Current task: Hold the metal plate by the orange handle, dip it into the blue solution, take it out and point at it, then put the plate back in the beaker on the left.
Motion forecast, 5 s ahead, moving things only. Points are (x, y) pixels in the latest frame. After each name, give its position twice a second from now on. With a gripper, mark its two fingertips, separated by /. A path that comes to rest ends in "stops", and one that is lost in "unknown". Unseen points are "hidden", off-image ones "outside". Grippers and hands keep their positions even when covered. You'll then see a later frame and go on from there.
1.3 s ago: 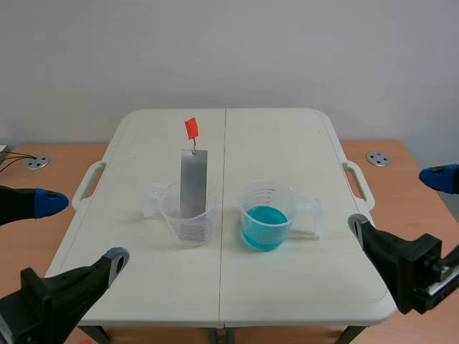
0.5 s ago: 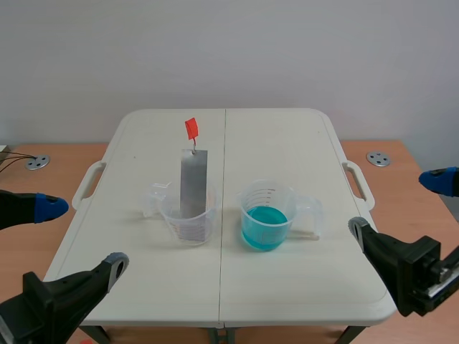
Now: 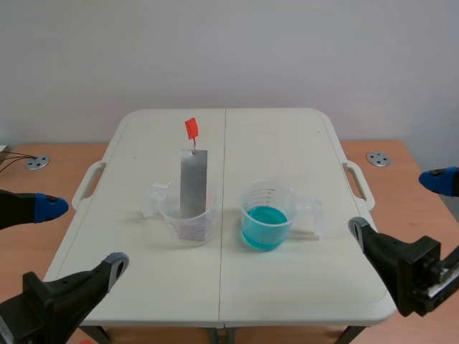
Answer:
robot's left gripper: (65, 213)/(119, 256) (89, 236)/(89, 236) outside outside outside outside outside outside outside outside outside
robot's right gripper: (365, 220)/(431, 182) (365, 220)/(431, 182) (366, 219)/(432, 182) (338, 185)/(402, 149) (286, 153)/(342, 126) (250, 138)/(305, 120) (213, 139)/(264, 124) (185, 135)/(234, 123) (164, 127)/(214, 118) (154, 139)/(202, 133) (152, 135)/(196, 130)

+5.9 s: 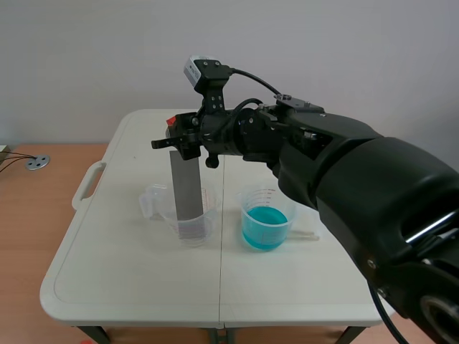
metal plate with orange handle: (186, 186) (184, 183) (182, 173) (177, 154) (204, 134) (239, 112) (274, 91) (276, 104) (278, 111) stops
robot's left gripper: outside outside outside outside outside outside outside (56, 188)/(56, 188) (178, 191)/(178, 191) (225, 186)/(225, 186) (238, 181)/(238, 181)
robot's right gripper: (173, 132)/(178, 132) (169, 130)/(170, 130) (169, 125)/(170, 125) (160, 100)/(160, 100) (147, 61)/(148, 61) outside (265, 15)/(266, 15) (272, 28)/(273, 27) (275, 40)/(276, 39) stops

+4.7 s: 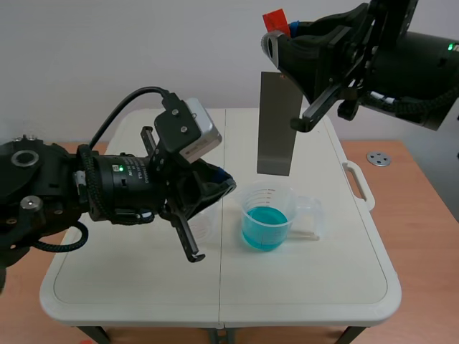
metal plate with orange handle: (278, 110) (278, 111) (278, 111) (278, 111) (278, 111) (279, 118) (280, 127) (278, 135) (280, 145) (268, 178) (263, 198)
robot's left gripper: (229, 185)/(229, 185) (238, 182)/(238, 182) (222, 170)/(222, 170) (56, 144)/(56, 144) outside outside outside outside outside outside outside
robot's right gripper: (275, 40)/(276, 39) (275, 40)/(276, 40) (275, 40)/(276, 40) (275, 40)/(276, 40) (275, 40)/(276, 40) (275, 40)/(276, 40) (278, 61)/(279, 60) (276, 74)/(276, 73) (278, 86)/(279, 86) (265, 127)/(265, 127) (258, 153)/(258, 152)

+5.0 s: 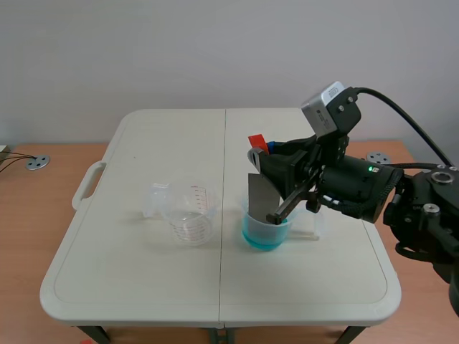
metal plate with orange handle: (263, 198) (264, 200) (265, 201) (266, 203) (266, 203) (267, 202) (272, 199) (274, 179) (276, 157) (276, 135) (270, 122)
robot's right gripper: (258, 153)/(258, 152) (260, 158)/(261, 157) (260, 159)/(261, 159) (260, 159)/(261, 159) (260, 159)/(261, 159) (260, 158)/(261, 158) (269, 151)/(270, 151) (275, 121)/(276, 121) (277, 100)/(278, 99) (270, 75)/(271, 74) (262, 52)/(263, 51)

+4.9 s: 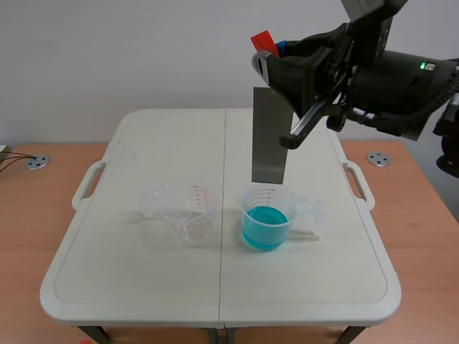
metal plate with orange handle: (270, 123) (268, 120) (270, 123) (270, 123) (270, 123) (270, 123) (270, 124) (270, 123) (247, 115) (209, 111) (183, 115)
robot's left gripper: outside (33, 191)/(33, 191) (149, 198)/(149, 198) (204, 200)/(204, 200) (232, 184)/(232, 184) (235, 184)/(235, 184) (139, 155)/(139, 155) outside outside outside outside
robot's right gripper: (264, 57)/(265, 56) (261, 53)/(262, 53) (261, 57)/(262, 56) (261, 57)/(262, 56) (261, 57)/(262, 56) (261, 57)/(262, 57) (262, 60)/(262, 59) (261, 58)/(262, 58) (241, 48)/(241, 47) (190, 34)/(191, 33) (143, 32)/(144, 32)

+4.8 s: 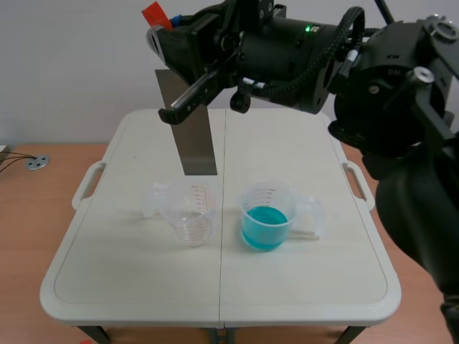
metal plate with orange handle: (186, 108) (178, 126) (170, 143) (170, 162) (175, 180) (178, 188) (180, 191) (183, 192) (185, 193) stops
robot's right gripper: (161, 35)/(162, 35) (134, 45)/(135, 45) (139, 81)/(140, 80) (147, 104)/(147, 104) (156, 131)/(157, 131) (160, 140)/(161, 139) (163, 146)/(164, 146) (170, 146)/(171, 145) (170, 146)/(171, 145) (171, 151)/(172, 151) (167, 149)/(176, 144)

